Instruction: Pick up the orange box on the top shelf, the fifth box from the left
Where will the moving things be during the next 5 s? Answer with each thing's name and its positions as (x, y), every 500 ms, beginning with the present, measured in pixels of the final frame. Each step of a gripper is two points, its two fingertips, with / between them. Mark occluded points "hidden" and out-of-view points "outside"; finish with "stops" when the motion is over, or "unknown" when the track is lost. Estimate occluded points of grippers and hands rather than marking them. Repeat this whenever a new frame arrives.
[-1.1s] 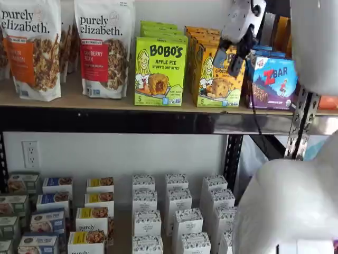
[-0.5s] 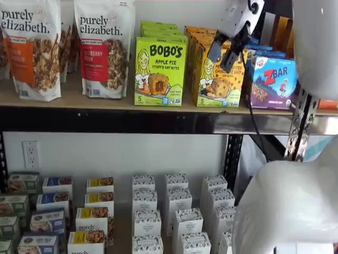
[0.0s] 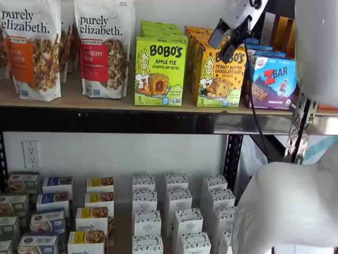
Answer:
robot gripper: (213, 46)/(223, 61) (216, 37)/(223, 54) (219, 35)/(225, 53) (222, 37)/(227, 56) (222, 42)/(229, 63) (223, 45)/(230, 67) (223, 47)/(231, 70) (224, 47)/(231, 70) (223, 46)/(227, 68) (224, 47)/(227, 68) (225, 49)/(228, 68)

